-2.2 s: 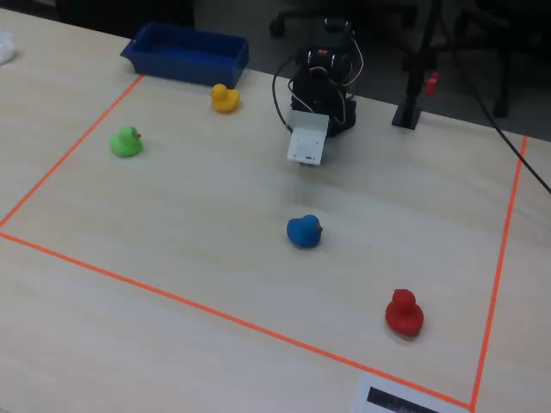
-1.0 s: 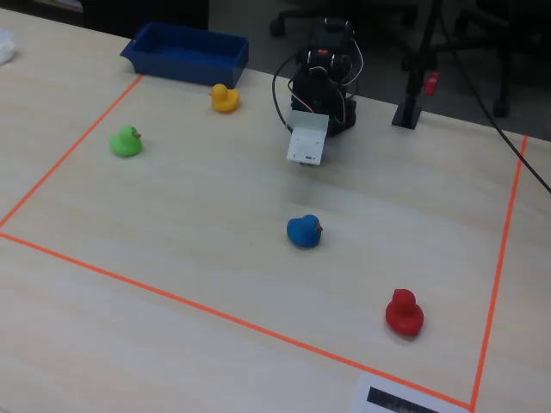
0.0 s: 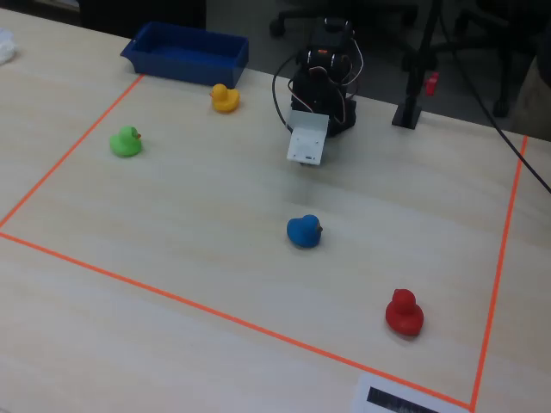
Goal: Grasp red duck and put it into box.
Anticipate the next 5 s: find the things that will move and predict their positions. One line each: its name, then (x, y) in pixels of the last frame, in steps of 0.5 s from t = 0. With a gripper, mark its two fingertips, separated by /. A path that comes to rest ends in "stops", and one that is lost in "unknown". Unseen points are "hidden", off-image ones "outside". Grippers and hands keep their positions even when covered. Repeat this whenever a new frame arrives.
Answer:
red rubber duck: (405, 314) (405, 314) (405, 314) (405, 314) (405, 314) (405, 314) (405, 314) (405, 314) (390, 302) (373, 287) (355, 271)
gripper: (304, 165)/(304, 165) (304, 165)/(304, 165) (308, 180)/(310, 180) (339, 201)/(365, 197) (356, 230)/(390, 223) (371, 256)/(410, 248) (382, 290)/(421, 281) (386, 305)/(424, 296) (397, 316)/(435, 306) (392, 319)/(399, 318) (360, 294)/(367, 293)

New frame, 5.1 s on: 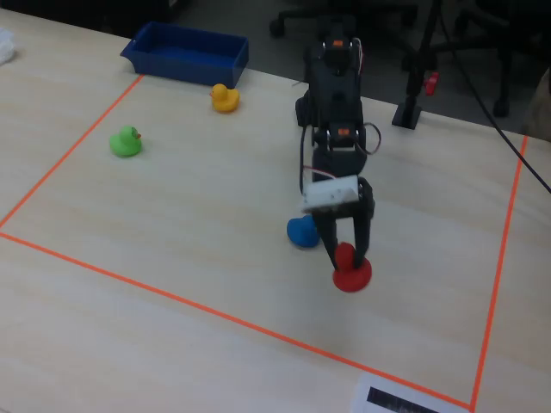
red rubber duck: (351, 268) (284, 169) (217, 69) (184, 19) (196, 37) (195, 47) (194, 57) stops
gripper: (338, 270)/(345, 269) (146, 134)/(149, 135) (131, 20)/(128, 22) (194, 12)/(190, 13) (197, 36)/(194, 37) (187, 27)/(168, 30) (114, 9)/(110, 9) (288, 127)/(288, 127) (307, 166)/(307, 166) stops

